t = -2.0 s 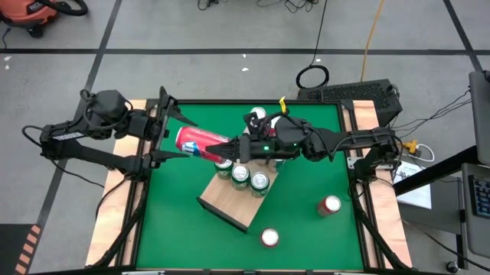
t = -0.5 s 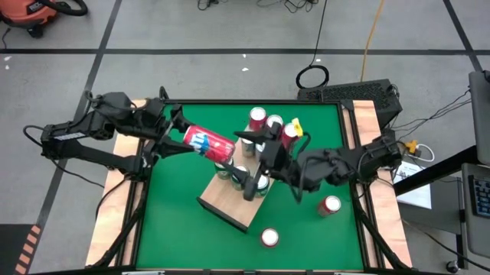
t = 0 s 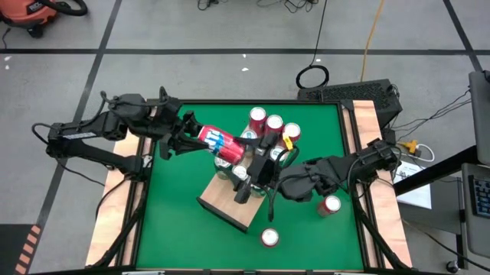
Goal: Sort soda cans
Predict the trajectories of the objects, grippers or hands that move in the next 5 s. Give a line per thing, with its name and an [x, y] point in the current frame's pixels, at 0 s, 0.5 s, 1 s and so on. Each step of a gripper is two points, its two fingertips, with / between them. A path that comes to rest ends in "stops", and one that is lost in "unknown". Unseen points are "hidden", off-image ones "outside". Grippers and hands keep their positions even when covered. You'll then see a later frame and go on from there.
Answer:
red Fanta can: [221, 144] [222, 144] [223, 144] [223, 143] [220, 144] [216, 143] [211, 143] [209, 142] [209, 144] [211, 148] [212, 154]
robot's left gripper: [215, 134]/[208, 144] [215, 135]/[208, 144] [215, 137]/[209, 145] [216, 127]/[204, 148] [207, 123]/[189, 148] [216, 130]/[196, 156] [211, 130]/[194, 151] [210, 125]/[189, 150] [207, 130]/[190, 150] [209, 134]/[192, 154] [208, 141]/[189, 160]
robot's right gripper: [220, 164]/[234, 138] [222, 158]/[237, 133] [224, 155]/[235, 135] [221, 152]/[236, 135] [215, 162]/[226, 144] [210, 159]/[220, 140] [210, 158]/[220, 139] [210, 157]/[220, 138] [209, 157]/[219, 138] [212, 161]/[224, 140] [215, 170]/[230, 147]

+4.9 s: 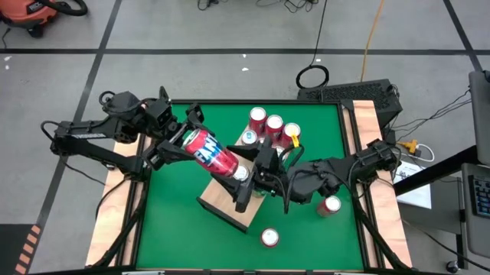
red Fanta can: [211, 153] [213, 160] [216, 169] [224, 179] [231, 189] [236, 197] [239, 202] [241, 206] stops
robot's left gripper: [208, 138]/[190, 157] [210, 150]/[192, 168] [217, 156]/[200, 174] [225, 160]/[210, 179] [233, 170]/[223, 188] [245, 188]/[236, 207] [245, 197]/[238, 215] [248, 197]/[242, 216] [248, 201]/[243, 220] stops
robot's right gripper: [215, 168]/[230, 144] [217, 177]/[231, 153] [227, 187]/[238, 164] [251, 193]/[261, 170] [261, 198]/[270, 175] [272, 212]/[281, 189] [281, 212]/[291, 189] stops

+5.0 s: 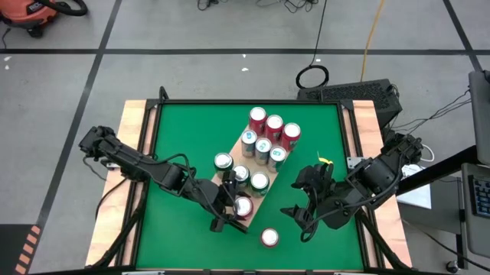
robot's left gripper: [249, 200]/[245, 219] [250, 198]/[245, 220] [250, 198]/[245, 220] [246, 194]/[241, 217] [236, 180]/[231, 205] [217, 154]/[215, 176] [205, 150]/[198, 172] [202, 146]/[195, 168] [205, 139]/[203, 159] [208, 138]/[208, 157] [209, 133]/[210, 153]
robot's right gripper: [281, 209]/[292, 187] [281, 209]/[292, 187] [281, 209]/[292, 187] [281, 209]/[292, 187] [289, 213]/[300, 191] [295, 208]/[309, 189] [292, 200]/[301, 177] [313, 203]/[322, 183] [327, 200]/[333, 179] [328, 213]/[331, 193] [329, 216]/[333, 196]

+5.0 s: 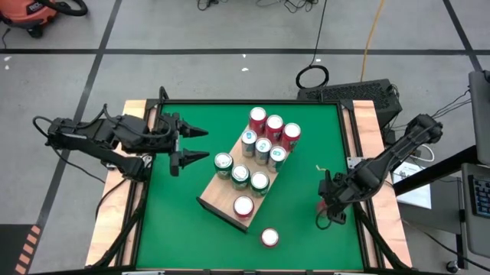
red Fanta can: [328, 207] [324, 211] [320, 215] [309, 218] [289, 196] [266, 175] [246, 159] [237, 160] [231, 161] [230, 160] [229, 152]
robot's left gripper: [209, 133]/[210, 153] [209, 133]/[210, 152] [209, 131]/[210, 151] [213, 128]/[214, 150] [221, 129]/[222, 152] [226, 137]/[223, 162] [230, 148]/[226, 173] [230, 149]/[226, 175] [229, 150]/[226, 174] [227, 150]/[224, 172] [226, 147]/[221, 166]
robot's right gripper: [329, 216]/[333, 196] [327, 215]/[331, 201] [321, 220]/[326, 207] [315, 220]/[319, 209] [298, 197]/[299, 191] [276, 167]/[278, 165] [253, 159]/[256, 158] [243, 160]/[246, 160] [239, 159]/[242, 159] [240, 156]/[241, 156] [249, 147]/[246, 135]

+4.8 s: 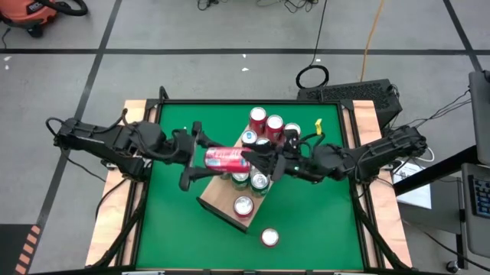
red Fanta can: [228, 160] [229, 139] [235, 125] [245, 126] [247, 127] [246, 132] [244, 138] [242, 144] [236, 150] [229, 156] [226, 158]
robot's left gripper: [226, 151]/[222, 172] [225, 132]/[219, 149] [237, 125]/[227, 140] [248, 126]/[239, 142] [249, 127]/[240, 143] [249, 127]/[240, 143] [252, 129]/[245, 149] [220, 117]/[213, 137] [225, 131]/[216, 153] [229, 138]/[223, 163] [234, 143]/[229, 163]
robot's right gripper: [242, 152]/[242, 146] [257, 133]/[256, 116] [260, 124]/[261, 102] [256, 126]/[257, 104] [252, 130]/[253, 109] [248, 128]/[249, 108] [250, 129]/[251, 109] [242, 145]/[245, 127] [220, 161]/[224, 144] stops

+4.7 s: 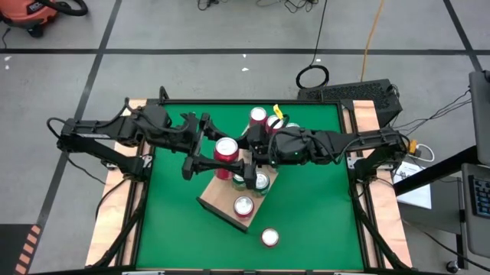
red Fanta can: [226, 158] [226, 159] [225, 159] [225, 160] [223, 164] [219, 172] [221, 181] [223, 191] [224, 195] stops
robot's left gripper: [234, 142]/[228, 165] [234, 144]/[228, 163] [233, 146]/[229, 163] [232, 146]/[227, 163] [230, 146]/[224, 163] [227, 156]/[218, 174] [230, 166]/[223, 185] [231, 184]/[225, 203] [231, 184]/[226, 203] [231, 185]/[227, 204] [229, 188]/[225, 205]
robot's right gripper: [218, 161]/[223, 144] [218, 161]/[223, 143] [218, 161]/[223, 143] [218, 163]/[225, 143] [224, 165]/[230, 146] [242, 162]/[248, 142] [258, 157]/[261, 137] [263, 169]/[263, 148] [263, 169]/[263, 146] [261, 164]/[263, 142] [255, 164]/[257, 143]

